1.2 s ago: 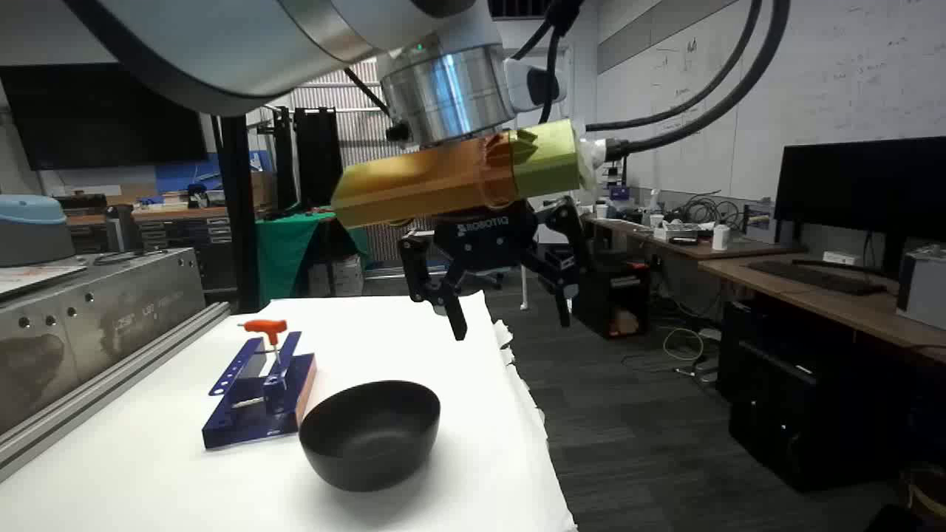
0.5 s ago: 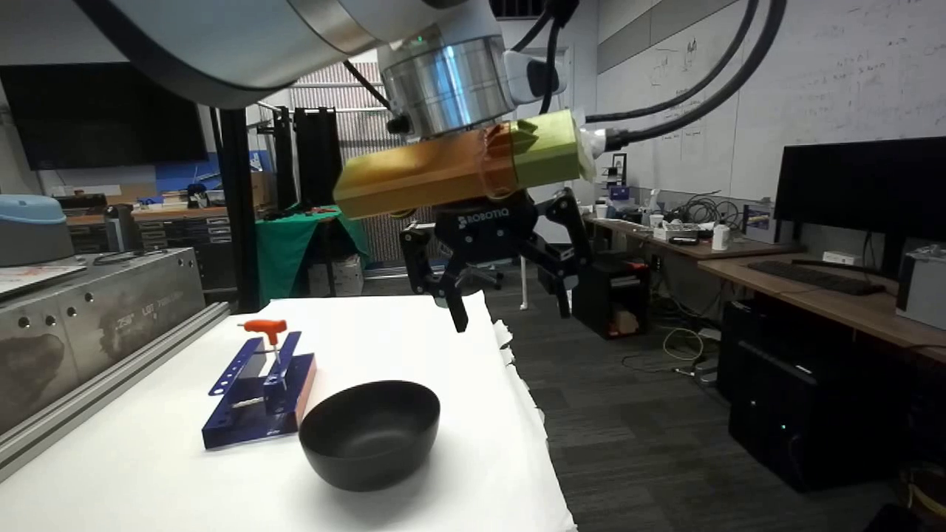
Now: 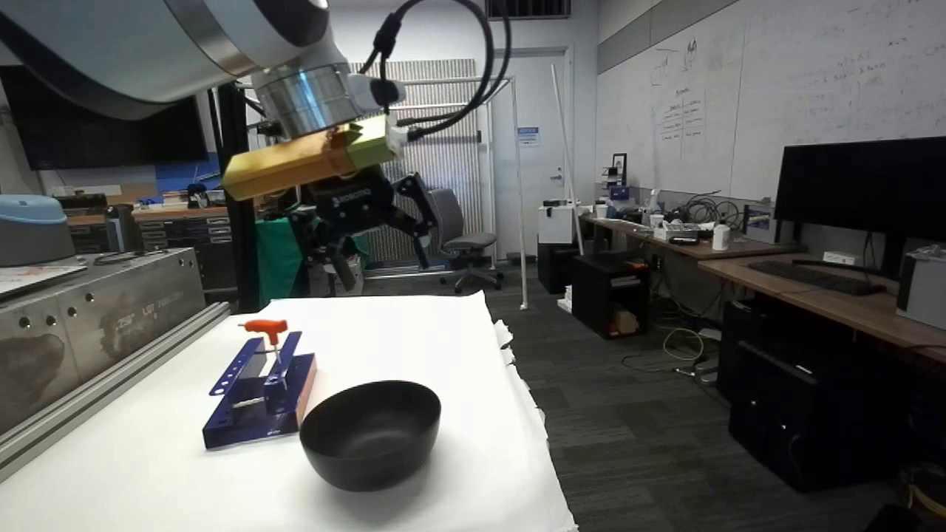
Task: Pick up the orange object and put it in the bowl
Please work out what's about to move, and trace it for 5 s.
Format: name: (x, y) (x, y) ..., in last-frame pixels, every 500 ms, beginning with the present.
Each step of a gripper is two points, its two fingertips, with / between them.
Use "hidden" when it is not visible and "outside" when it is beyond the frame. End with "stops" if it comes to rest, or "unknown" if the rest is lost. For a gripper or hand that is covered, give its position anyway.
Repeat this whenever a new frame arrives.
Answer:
orange T-handle hex key: (272, 349) (272, 349) (272, 349) (272, 349) (272, 349) (276, 349) (279, 350) (279, 325) (291, 257) (344, 315) (352, 381)
gripper: (424, 268)/(355, 288) (360, 259)/(301, 278) (333, 287)/(275, 307) (321, 304)/(267, 324) (305, 320)/(258, 339) (287, 332)/(248, 349) (279, 343)/(268, 348) (284, 324)/(274, 329) (287, 240)/(276, 245) (359, 288)/(353, 292) (357, 381)/(349, 386)

